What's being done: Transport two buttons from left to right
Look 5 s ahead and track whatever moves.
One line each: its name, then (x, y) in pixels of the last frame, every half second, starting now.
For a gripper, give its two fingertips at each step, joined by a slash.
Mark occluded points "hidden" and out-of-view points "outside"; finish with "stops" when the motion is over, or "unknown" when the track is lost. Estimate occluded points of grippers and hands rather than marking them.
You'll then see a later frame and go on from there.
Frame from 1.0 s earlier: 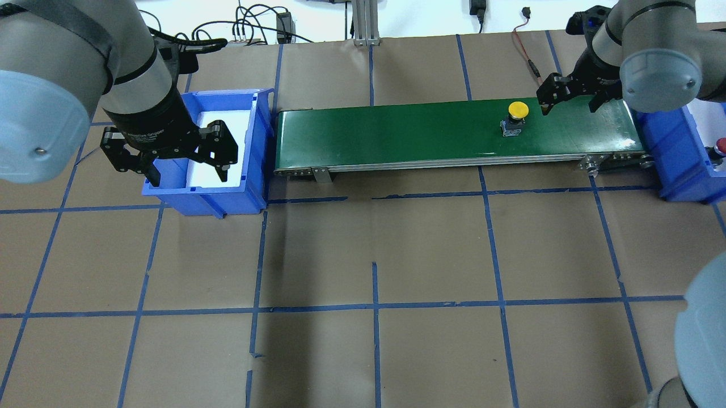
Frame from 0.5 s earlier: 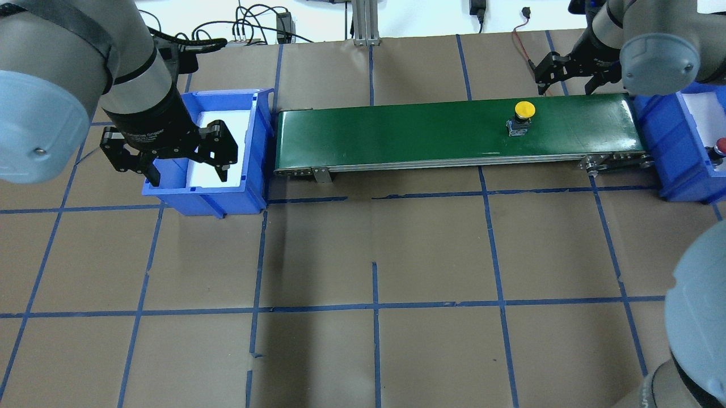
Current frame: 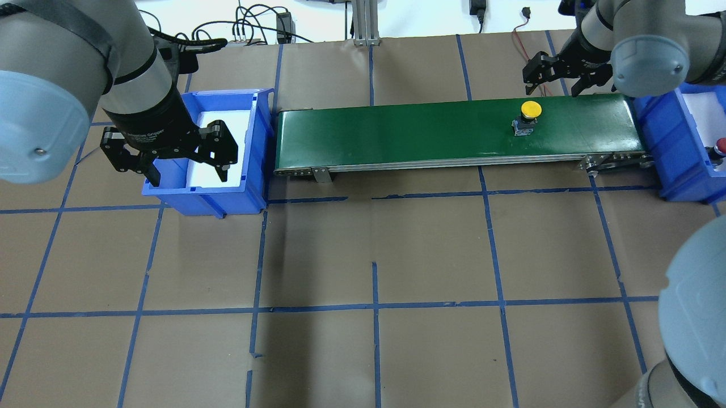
yellow push button: (526, 118) (534, 117) (541, 117) (546, 117) (549, 116) (555, 113) (581, 93) hidden hidden (717, 109) (714, 122)
robot's right gripper: (529, 91)/(571, 93) (526, 97)/(568, 99) (527, 107)/(568, 107) (530, 112)/(571, 111) (536, 113)/(564, 111) (544, 107)/(561, 106) (601, 82)/(619, 80) outside outside (714, 105)/outside (707, 115)/(725, 116)

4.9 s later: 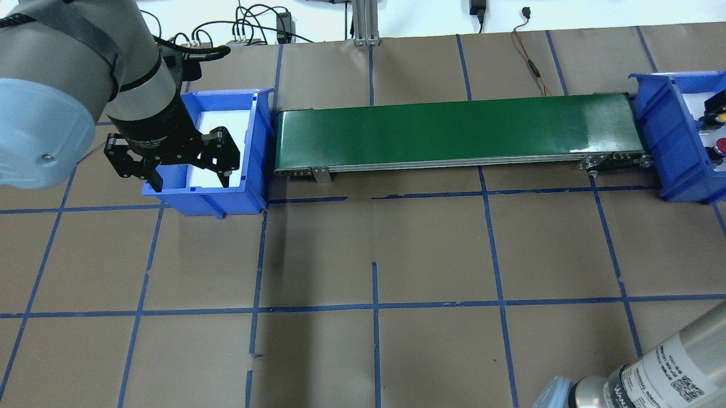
robot's left gripper: (163, 187)/(224, 182) (163, 187)/(224, 182) (164, 187)/(224, 183) (163, 187)/(224, 183) (164, 187)/(224, 183) (164, 185)/(225, 180) (169, 163)/(230, 156) (195, 144)/(255, 143) (204, 135)/(262, 133) (205, 137)/(263, 135) (194, 138)/(253, 138)
robot's right gripper: (708, 114)/(725, 115) (705, 116)/(725, 117) (723, 100)/outside outside (724, 106)/outside (587, 100)/(650, 90) (510, 103)/(568, 89) (507, 110)/(564, 96) (505, 113)/(562, 100) (501, 107)/(560, 100) (499, 106)/(559, 100)

